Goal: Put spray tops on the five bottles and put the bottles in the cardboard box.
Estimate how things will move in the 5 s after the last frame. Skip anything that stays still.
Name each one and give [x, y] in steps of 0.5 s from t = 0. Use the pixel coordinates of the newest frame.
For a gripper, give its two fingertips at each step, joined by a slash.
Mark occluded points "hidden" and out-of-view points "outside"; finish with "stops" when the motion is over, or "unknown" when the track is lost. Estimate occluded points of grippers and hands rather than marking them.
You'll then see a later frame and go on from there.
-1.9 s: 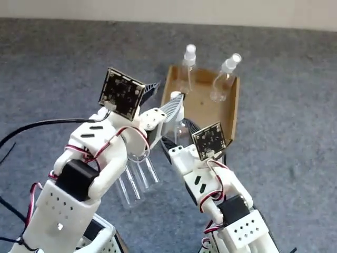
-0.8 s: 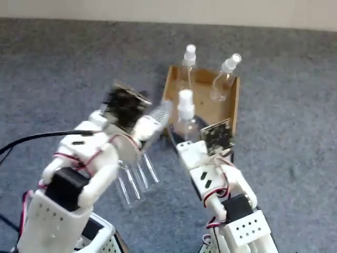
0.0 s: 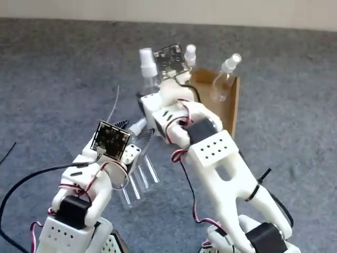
clear spray bottle with white top: [153, 92] [155, 94] [152, 89] [172, 76] [178, 76] [176, 85] [175, 87] [179, 87] [181, 88] hidden hidden
left gripper: [130, 120]/[154, 129] [125, 115]/[149, 124] [128, 121]/[154, 131] [126, 118]/[150, 128] [125, 118]/[149, 127] [125, 119]/[150, 128] [125, 119]/[150, 128] [125, 119]/[150, 128] [125, 119]/[150, 128] [104, 117]/[132, 122] [63, 115]/[93, 116]
right gripper: [138, 94]/[164, 85] [139, 96]/[166, 87] [135, 91]/[162, 82] [155, 77]/[182, 70] [165, 74]/[190, 70] [163, 84]/[188, 79] [163, 86]/[188, 82] [166, 86]/[191, 82] [168, 84]/[196, 81] [163, 102]/[191, 94] [143, 130]/[172, 118]

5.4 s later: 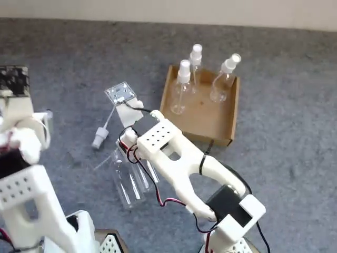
clear plastic bottle: [144, 166] [141, 169] [137, 171] [214, 157] hidden hidden hidden hidden hidden hidden hidden
white spray top with tube: [131, 133] [131, 133] [131, 133] [131, 133] [131, 133] [130, 133] hidden hidden hidden [106, 95] [101, 101]
left gripper: [20, 113]/[51, 112] [17, 113]/[47, 112] [14, 113]/[44, 112] [73, 120]/[95, 128] [113, 121]/[130, 134] [130, 124]/[140, 133] [128, 92]/[136, 100] [122, 70]/[132, 77] [114, 76]/[127, 84] [104, 82]/[120, 91] [99, 86]/[116, 94]
right gripper: [120, 156]/[148, 143] [121, 160]/[145, 149] [121, 164]/[142, 154] [199, 146]/[220, 140] [250, 144]/[271, 143] [269, 149]/[291, 151] [270, 148]/[291, 150] [270, 145]/[292, 147] [270, 139]/[291, 141] [268, 136]/[289, 139] [265, 139]/[286, 142]

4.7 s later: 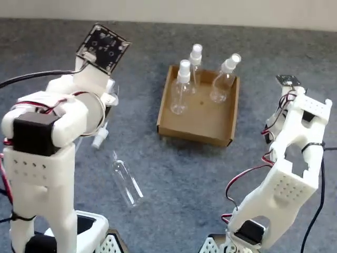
white spray top with tube: [101, 100] [101, 101] [99, 100] [97, 97] [94, 95] [132, 64] [160, 62] [166, 67] [176, 70] [181, 83] [181, 104]
left gripper: [99, 86]/[115, 94] [99, 87]/[116, 95] [96, 85]/[114, 92] [93, 82]/[112, 89] [89, 80]/[109, 86] [123, 44]/[148, 50] [152, 43]/[177, 49] [159, 50]/[182, 56] [169, 53]/[192, 60] [176, 68]/[197, 75] [174, 88]/[195, 95]
right gripper: [265, 137]/[286, 140] [265, 141]/[286, 144] [250, 132]/[273, 133] [232, 121]/[257, 120] [213, 110]/[241, 106] [175, 133]/[202, 125] [164, 142]/[188, 129] stops

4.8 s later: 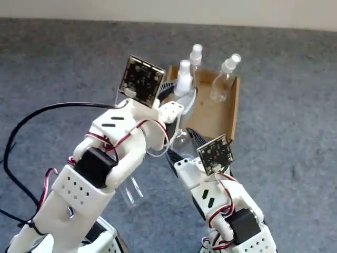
clear plastic bottle: [182, 144] [184, 144] [185, 144] [185, 144] [191, 137] [196, 128] [182, 127] [168, 125] [228, 109] [225, 107] [222, 109]
white spray top with tube: [182, 96] [179, 115] [179, 124] [180, 123] [185, 114] [190, 103] [177, 102] [164, 100] [231, 80] [230, 82] [226, 85]
left gripper: [177, 82]/[196, 89] [171, 97]/[193, 105] [159, 91]/[178, 97] [166, 94]/[181, 99] [159, 107]/[174, 113] [138, 116]/[155, 123] [139, 120]/[159, 132] [140, 124]/[164, 141] [134, 122]/[160, 132] stops
right gripper: [164, 141]/[187, 128] [167, 139]/[190, 127] [167, 138]/[192, 126] [167, 138]/[192, 127] [173, 130]/[198, 120] [177, 119]/[204, 110] [164, 117]/[192, 108] [151, 114]/[180, 105] [217, 90]/[244, 90] [216, 85]/[240, 89] [212, 88]/[237, 91]

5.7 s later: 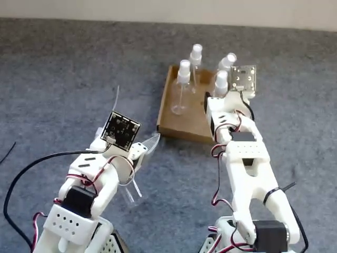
clear plastic bottle: [217, 111] [218, 110] [217, 105] [215, 101] [217, 105] stops
white spray top with tube: [220, 89] [222, 89] [221, 85] [220, 81] [221, 85] stops
clear plastic bottle: [126, 181] [126, 181] [126, 181] [126, 181] [126, 181] [128, 181] [128, 181] [126, 183] [151, 176] [196, 173] [244, 171]
left gripper: [134, 122]/[160, 133] [134, 122]/[160, 133] [133, 122]/[160, 133] [132, 121]/[158, 132] [130, 120]/[156, 131] [108, 113]/[137, 119] [22, 105]/[54, 105] [4, 111]/[32, 110] [9, 113]/[39, 113] [35, 120]/[61, 122] [65, 128]/[85, 133]
right gripper: [207, 93]/[232, 94] [209, 93]/[233, 94] [207, 96]/[232, 96] [206, 98]/[232, 96] [211, 93]/[236, 95] [217, 100]/[244, 101] [124, 158]/[150, 141] [110, 178]/[132, 162] [132, 171]/[151, 158] [177, 163]/[196, 155] [225, 157]/[246, 155]

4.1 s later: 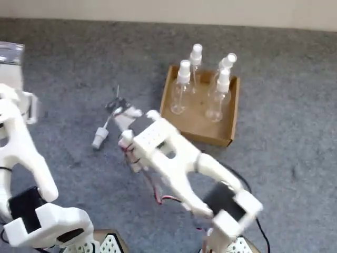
clear plastic bottle: [157, 174] [206, 172] [254, 171] [283, 170] stops
white spray top with tube: [104, 130] [104, 130] [104, 130] [102, 133] [98, 142] [95, 147] [94, 146] [92, 143] [87, 134] [106, 137] [108, 137]
left gripper: [12, 113]/[42, 113] [41, 121]/[66, 124] [71, 130]/[90, 136] [88, 136]/[101, 145] [87, 139]/[94, 152] [82, 137]/[91, 151] [79, 134]/[92, 149] [84, 141]/[93, 152] [84, 141]/[98, 137] [96, 140]/[129, 137] [103, 136]/[121, 147]
right gripper: [138, 169]/[157, 156] [187, 162]/[206, 155] [235, 156]/[256, 154] [264, 152]/[285, 154] stops

